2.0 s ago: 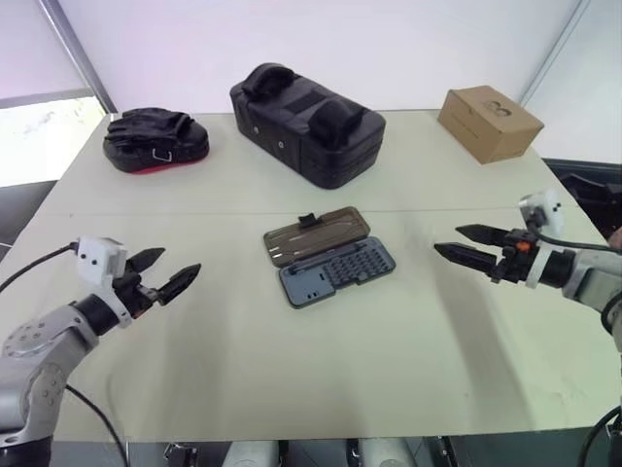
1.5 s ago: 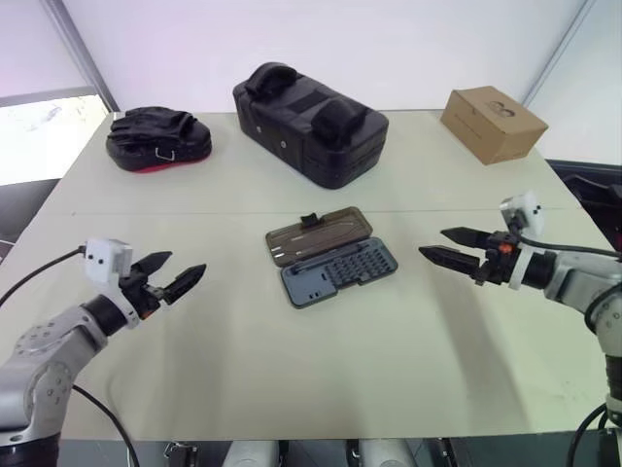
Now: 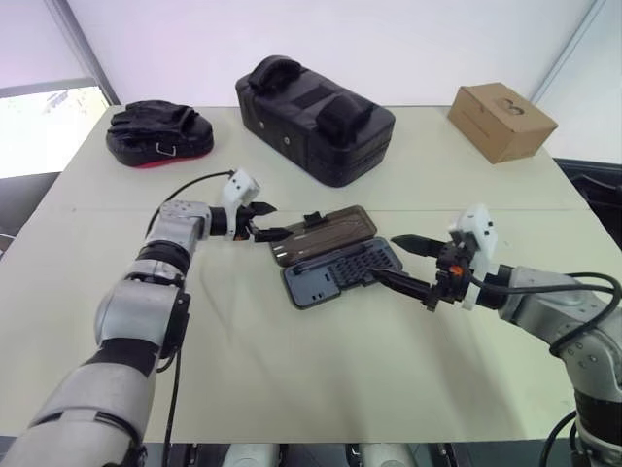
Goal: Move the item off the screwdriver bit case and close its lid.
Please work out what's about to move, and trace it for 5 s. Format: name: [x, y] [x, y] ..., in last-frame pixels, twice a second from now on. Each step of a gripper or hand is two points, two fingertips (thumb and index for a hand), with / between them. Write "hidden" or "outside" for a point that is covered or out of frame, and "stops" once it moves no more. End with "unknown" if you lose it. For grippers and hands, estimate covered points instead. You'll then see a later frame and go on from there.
screwdriver bit case with translucent lid: [335, 257] [330, 265] [326, 273] [322, 289] [323, 302] [321, 302] [317, 301] stops
left gripper: [277, 209]/[294, 233] [278, 222]/[288, 238] [280, 235]/[282, 244] [283, 249]/[281, 252] [290, 256]/[286, 260] [293, 231]/[293, 266] [285, 194]/[293, 228] [283, 271]/[282, 289] [281, 326]/[275, 333] [280, 324]/[276, 329] [282, 324]/[278, 328]
right gripper: [391, 239]/[369, 271] [395, 246]/[375, 280] [399, 252]/[381, 288] [400, 259]/[384, 297] [397, 256]/[381, 293] [397, 254]/[380, 290] [396, 239]/[380, 273] [382, 236]/[367, 269] [368, 235]/[354, 269] [365, 237]/[352, 269] [356, 250]/[352, 262]

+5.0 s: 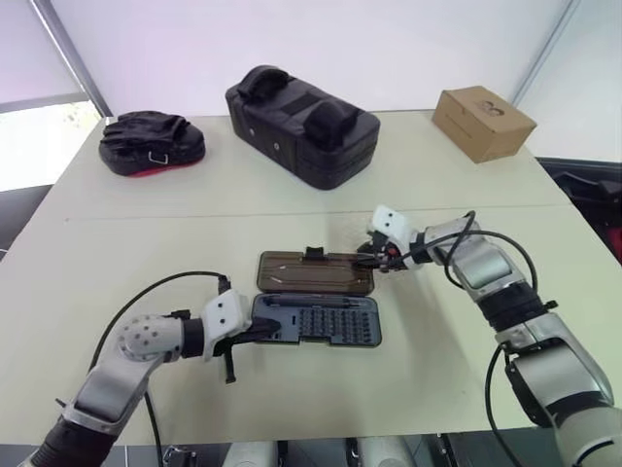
screwdriver bit case with translucent lid: [316, 300] [314, 299] [315, 290] [317, 285] [318, 286] [316, 286] [315, 289] [320, 298] [321, 311] stops
left gripper: [282, 324]/[278, 328] [283, 324]/[279, 329] [286, 325]/[282, 330] [295, 294]/[292, 299] [235, 226]/[232, 231] [269, 245]/[267, 249] [284, 252]/[282, 255] [291, 276]/[288, 278] [298, 282]/[295, 285] [313, 234]/[311, 237] [333, 270]/[331, 273]
right gripper: [356, 250]/[352, 262] [354, 256]/[355, 260] [355, 238]/[355, 242] [361, 236]/[362, 240] [362, 237]/[362, 241] [362, 231]/[359, 248] [369, 217]/[363, 258] [396, 183]/[382, 216] [383, 235]/[374, 254] [343, 316]/[345, 321] [302, 363]/[304, 368]

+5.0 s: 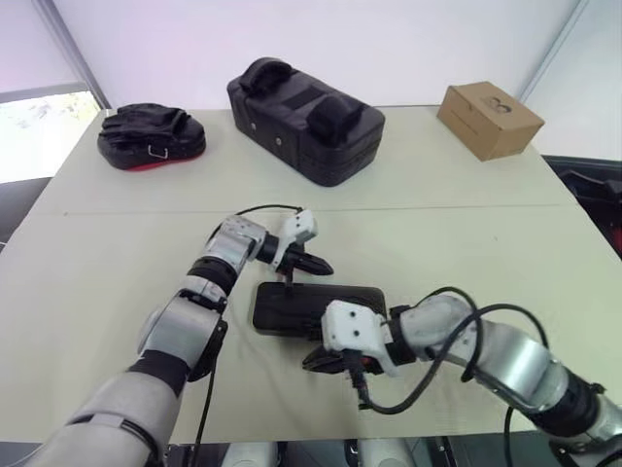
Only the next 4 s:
screwdriver bit case with translucent lid: [321, 311] [320, 307] [312, 319] [304, 323] [300, 321] [297, 317] [298, 312] [314, 303] [315, 303]
left gripper: [333, 270]/[331, 273] [333, 281]/[330, 284] [328, 290]/[325, 293] [320, 294]/[317, 297] [321, 293]/[318, 296] [318, 290]/[315, 293] [316, 285]/[313, 288] [324, 272]/[321, 275] [323, 261]/[320, 264]
right gripper: [302, 363]/[304, 368] [310, 330]/[312, 335] [301, 341]/[303, 345] [294, 348]/[295, 352] [289, 348]/[291, 351] [286, 345]/[289, 349] [290, 340]/[292, 344] [321, 331]/[322, 334] [351, 338]/[353, 341]
human hand: outside outside outside [606, 231]/[595, 240] [613, 261]/[606, 262] outside outside outside outside

